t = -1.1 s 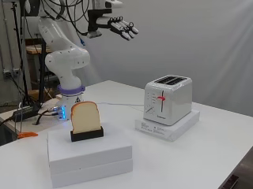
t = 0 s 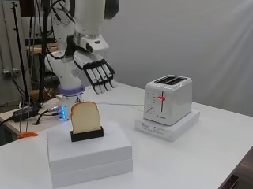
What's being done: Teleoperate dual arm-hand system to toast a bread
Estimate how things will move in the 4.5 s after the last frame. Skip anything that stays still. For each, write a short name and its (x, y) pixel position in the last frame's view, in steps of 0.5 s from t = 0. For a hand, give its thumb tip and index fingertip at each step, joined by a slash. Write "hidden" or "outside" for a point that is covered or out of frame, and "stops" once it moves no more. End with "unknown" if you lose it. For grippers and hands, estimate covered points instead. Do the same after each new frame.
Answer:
slice of bread: (86, 119) (86, 119) (85, 119) (94, 113) (154, 70) (171, 65) (174, 74) (174, 77) (174, 80) (174, 81)
five-fingered robot hand: (100, 82)/(114, 86) (80, 96)/(91, 96) (84, 117)/(89, 123) (94, 109)/(98, 113) (153, 64)/(162, 62) (169, 61)/(179, 58) (169, 72)/(181, 70) (163, 83)/(177, 86) (157, 94)/(172, 102) (154, 100)/(169, 111)

